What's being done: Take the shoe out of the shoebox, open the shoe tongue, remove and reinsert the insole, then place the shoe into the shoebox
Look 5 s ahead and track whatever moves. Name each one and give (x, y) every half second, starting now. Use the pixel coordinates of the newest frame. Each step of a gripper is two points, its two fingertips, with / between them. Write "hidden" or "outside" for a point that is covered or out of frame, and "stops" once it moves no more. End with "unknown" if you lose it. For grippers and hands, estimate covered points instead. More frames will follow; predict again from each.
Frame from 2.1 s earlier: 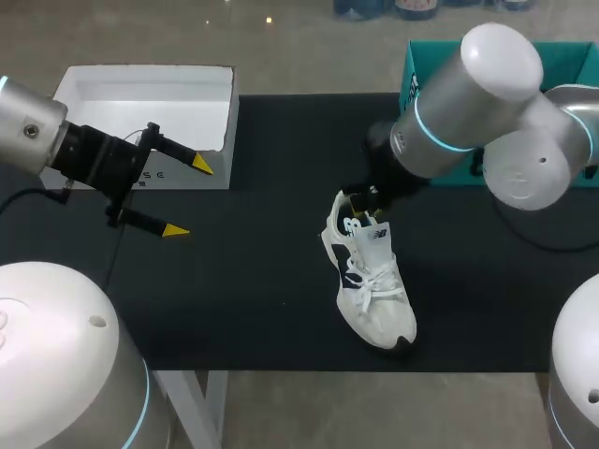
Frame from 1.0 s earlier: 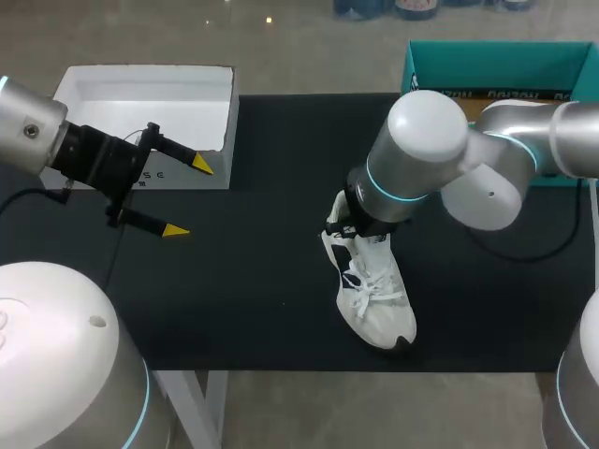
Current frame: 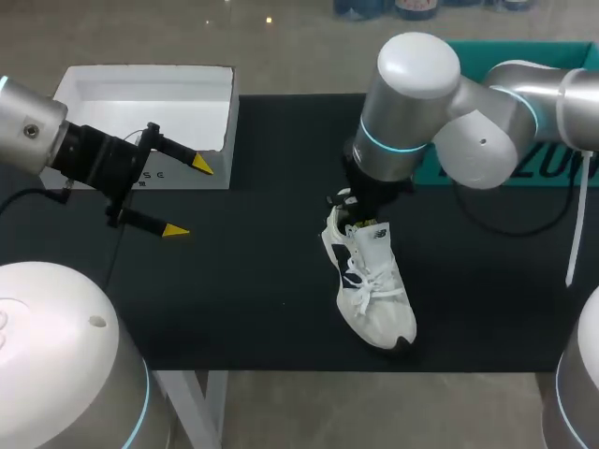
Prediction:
robot's right gripper: (358, 225)/(358, 225) (357, 240)/(357, 240) (359, 231)/(359, 231) (366, 232)/(366, 232) (368, 242)/(368, 242) (364, 244)/(368, 243) (346, 247)/(383, 240) (339, 240)/(383, 231) (342, 210)/(383, 201) (374, 233)/(381, 231) (375, 245)/(375, 245)

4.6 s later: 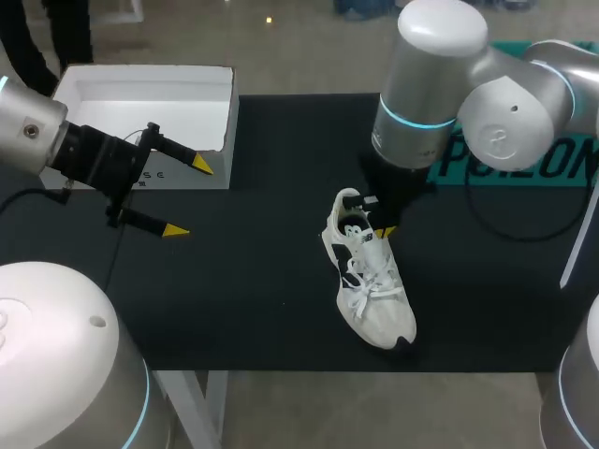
robot's right gripper: (377, 236)/(379, 236) (373, 246)/(373, 246) (362, 238)/(362, 238) (362, 231)/(372, 229) (346, 235)/(388, 225) (344, 239)/(384, 219) (351, 246)/(374, 213) (363, 250)/(371, 212) (373, 238)/(367, 196) (367, 221)/(356, 183) (351, 210)/(341, 174)

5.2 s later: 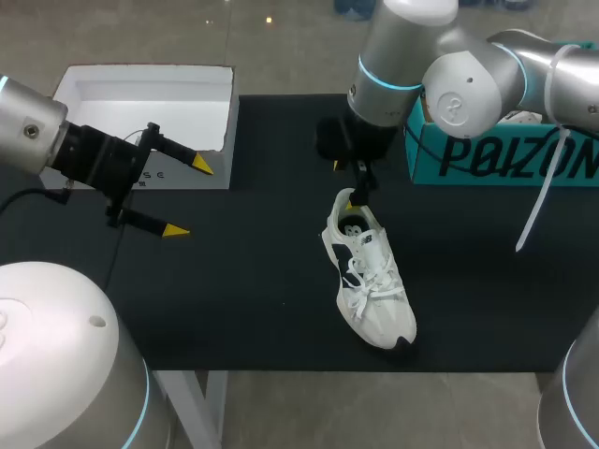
white sneaker: (368, 273) (368, 272) (369, 271) (376, 269) (390, 241) (408, 196) (418, 183) (423, 158) (442, 133) (450, 124) (450, 104)
robot's right gripper: (352, 209)/(341, 173) (354, 214)/(344, 180) (350, 206)/(347, 195) (352, 204)/(351, 201) (370, 169)/(370, 166) (408, 105)/(408, 101) (409, 102)/(409, 98) (422, 90)/(423, 87) (475, 61)/(477, 59) (493, 58)/(497, 56) (499, 52)/(502, 50)

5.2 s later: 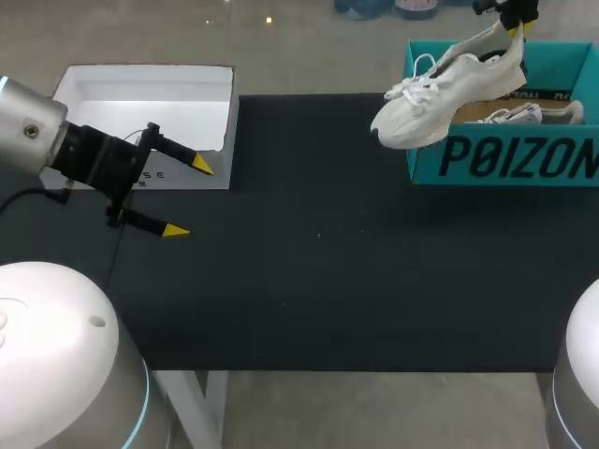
white sneaker: (451, 90) (490, 38) (494, 38) (508, 45) (512, 54) (508, 61) (507, 65) (505, 79) (506, 93) (504, 100) (505, 100)
robot's right gripper: (513, 36)/(517, 34) (563, 10)/(567, 10) (567, 9)/(571, 9) (586, 24)/(590, 25) (584, 41)/(588, 41) (578, 44)/(582, 44) (577, 50)/(581, 51) (572, 65)/(575, 66) (572, 80)/(576, 81) (570, 94)/(573, 95) (562, 76)/(593, 84)

